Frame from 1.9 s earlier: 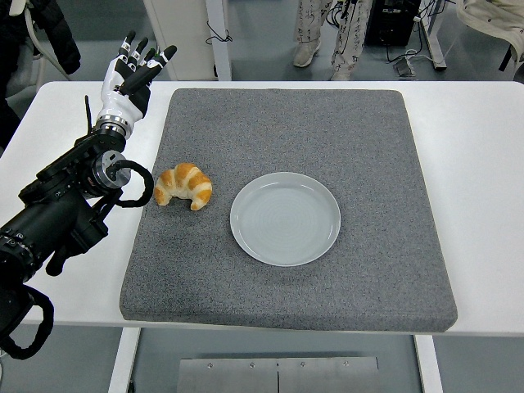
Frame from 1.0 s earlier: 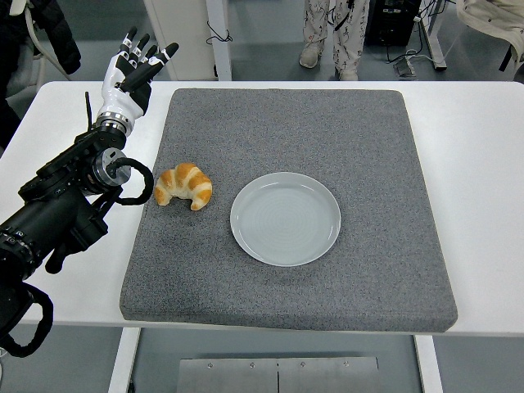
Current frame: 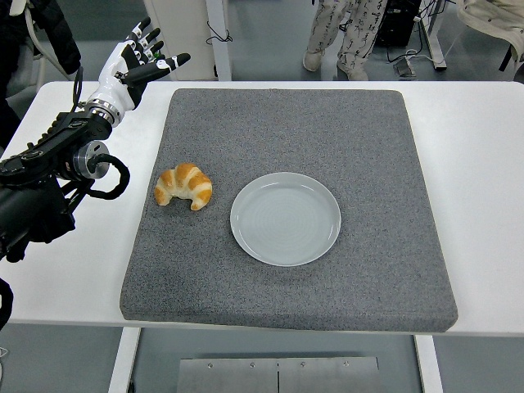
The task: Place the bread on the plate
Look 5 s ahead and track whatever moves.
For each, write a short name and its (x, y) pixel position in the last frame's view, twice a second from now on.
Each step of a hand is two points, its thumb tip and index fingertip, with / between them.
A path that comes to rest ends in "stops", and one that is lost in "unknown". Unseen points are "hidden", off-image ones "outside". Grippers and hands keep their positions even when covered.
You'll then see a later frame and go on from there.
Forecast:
croissant: (184, 185) (184, 185) (184, 185) (184, 185) (184, 185) (184, 185) (184, 185) (184, 185) (186, 182) (185, 173) (178, 104)
white and black robot hand: (189, 56)/(149, 19) (185, 79)/(159, 15) (175, 126)/(171, 47) (171, 166)/(184, 90) (174, 192)/(193, 118) (179, 197)/(199, 125) (183, 201)/(203, 133) (189, 202)/(208, 139) (193, 198)/(213, 159) (193, 189)/(208, 162) (187, 120)/(200, 89)

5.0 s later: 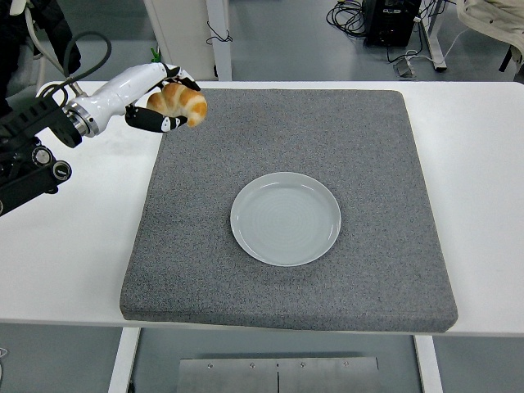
croissant: (178, 104) (192, 82) (254, 105) (287, 139) (304, 173) (298, 197) (293, 207) (290, 212) stops
white and black robot hand: (187, 120)/(200, 89) (201, 100)/(216, 68) (260, 123)/(283, 93) (292, 156)/(318, 129) (308, 188)/(335, 165) (302, 210)/(327, 190) (296, 220)/(320, 199) (294, 225)/(317, 204) (290, 231)/(326, 191) (280, 221)/(320, 156) (283, 154)/(295, 70)

